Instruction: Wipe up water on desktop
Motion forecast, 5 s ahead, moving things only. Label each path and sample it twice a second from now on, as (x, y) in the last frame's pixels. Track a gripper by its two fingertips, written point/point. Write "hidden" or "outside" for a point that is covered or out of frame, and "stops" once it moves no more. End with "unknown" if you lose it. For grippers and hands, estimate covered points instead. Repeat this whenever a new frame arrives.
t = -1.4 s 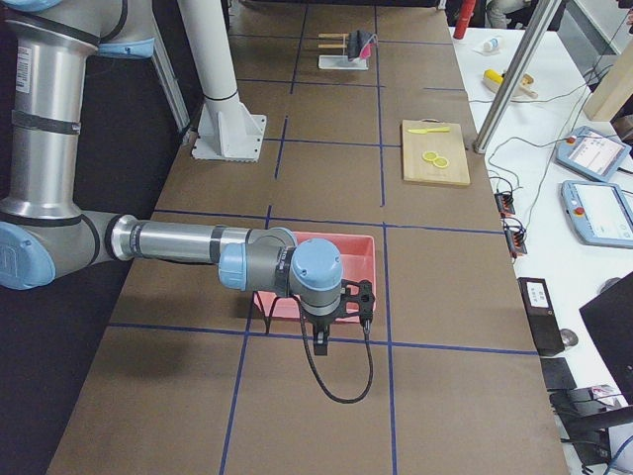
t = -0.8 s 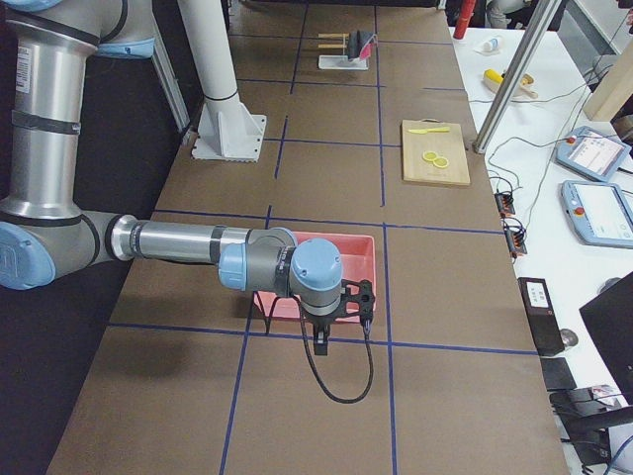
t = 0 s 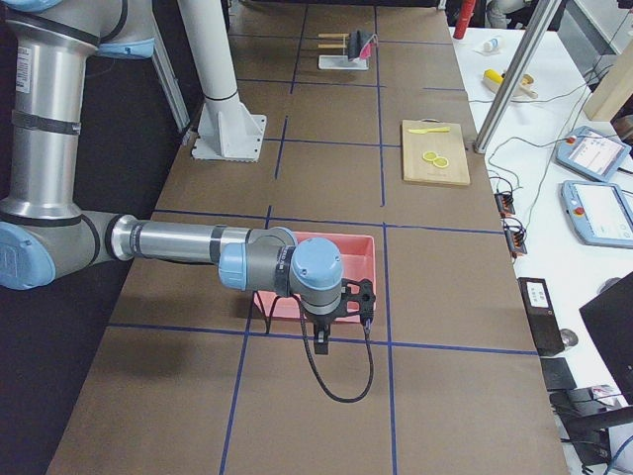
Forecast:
grey and pink cloth: (360, 46) (360, 46) (360, 46) (360, 45) (360, 45) (360, 44) (360, 43) (362, 35) (365, 27) (376, 17) (378, 39)
robot's left gripper: outside outside (356, 4)/(357, 7) (358, 21)/(359, 24) (360, 27)/(361, 30) (360, 30)/(361, 32) (361, 32)/(362, 33) (359, 31)/(359, 31) (366, 12)/(366, 12) outside (380, 24)/(380, 24)
robot's right gripper: (324, 307)/(323, 344) (325, 305)/(325, 342) (326, 304)/(325, 341) (327, 304)/(326, 341) (327, 304)/(326, 341) (327, 304)/(326, 341) (327, 304)/(326, 341) (330, 302)/(330, 339) (340, 290)/(342, 327) (355, 261)/(363, 295) (380, 208)/(390, 237)

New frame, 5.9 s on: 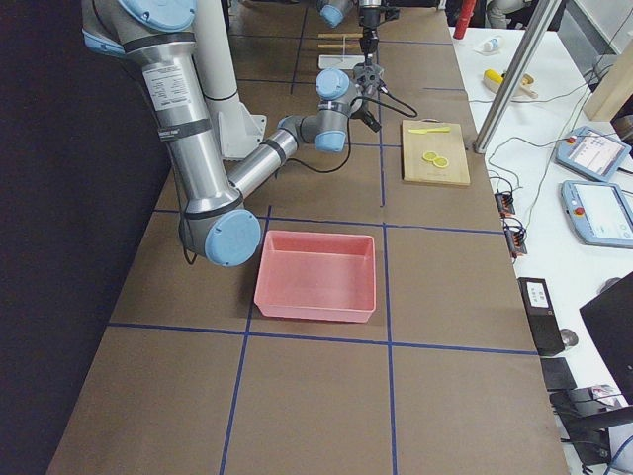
grey and pink cloth: (368, 79) (354, 88) (350, 92) (347, 96) (344, 100) (344, 101) (345, 111) (346, 122) (346, 132) (333, 122) (341, 130)
robot's left gripper: (367, 67)/(367, 67) (355, 79)/(356, 79) (348, 86)/(349, 86) (344, 89)/(344, 89) (344, 90)/(345, 90) (345, 90)/(345, 90) (345, 90)/(345, 90) (344, 90)/(345, 90) (344, 86)/(347, 86) (354, 70)/(359, 69) (379, 38)/(384, 34)
robot's right gripper: (359, 108)/(376, 126) (342, 101)/(358, 117) (334, 101)/(350, 116) (331, 101)/(347, 116) (332, 102)/(346, 115) (338, 107)/(342, 111) (340, 109)/(340, 109) (339, 109)/(340, 109) (339, 107)/(340, 107) (332, 98)/(333, 98) (335, 102)/(336, 102)

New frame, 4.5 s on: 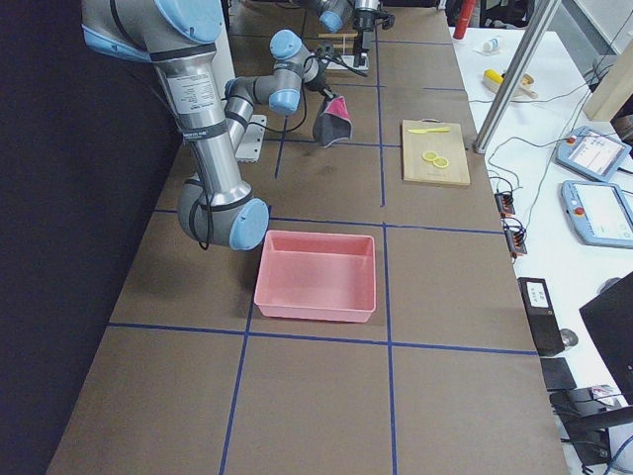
grey and pink cloth: (332, 122) (341, 130) (346, 142) (343, 161) (341, 179) (338, 191) (335, 191) (328, 182) (315, 163) (316, 161) (324, 169)
robot's left gripper: (355, 69)/(360, 68) (381, 36)/(386, 33) (399, 17)/(398, 21) (388, 2)/(384, 13) outside outside outside outside outside outside outside
robot's right gripper: (332, 98)/(332, 98) (336, 103)/(336, 103) (346, 115)/(346, 115) (343, 130)/(343, 130) (340, 152)/(340, 153) (342, 170)/(342, 170) (334, 172)/(334, 172) (322, 160)/(323, 160) (307, 141)/(307, 141) (308, 136)/(308, 137) (338, 160)/(338, 160)

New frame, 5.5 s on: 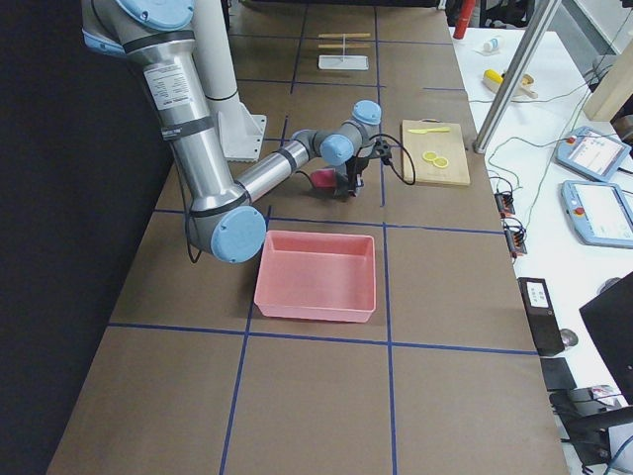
grey and pink cloth: (334, 180) (335, 180) (335, 181) (332, 176) (324, 163) (321, 150) (338, 137) (335, 176) (331, 216) (328, 255) (323, 266)
robot's right gripper: (351, 188)/(351, 189) (355, 202)/(355, 203) (334, 188)/(335, 189) (303, 165)/(303, 165) (295, 141)/(295, 142) (319, 125)/(319, 125) (333, 104)/(333, 104) (342, 134)/(341, 135) (319, 216)/(319, 217) (317, 232)/(317, 233) (319, 226)/(318, 238)

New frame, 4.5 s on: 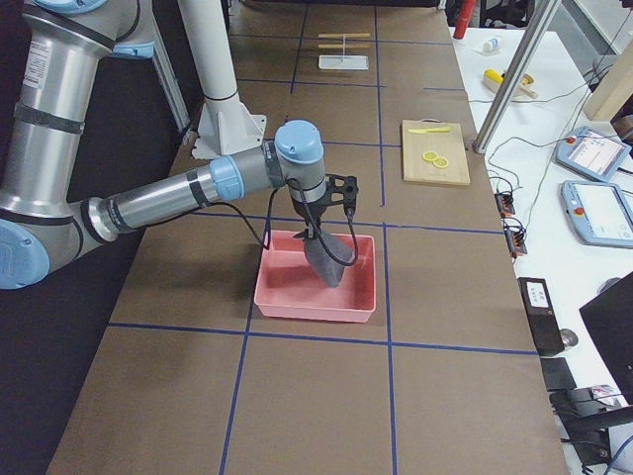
grey and pink cloth: (327, 257) (322, 266) (318, 275) (314, 283) hidden hidden hidden hidden hidden hidden hidden
robot's right gripper: (317, 232)/(317, 233) (319, 226)/(318, 238) (320, 218)/(320, 249) (321, 260)/(328, 292) (319, 301)/(323, 336) (320, 309)/(320, 346) (323, 317)/(322, 355) stops

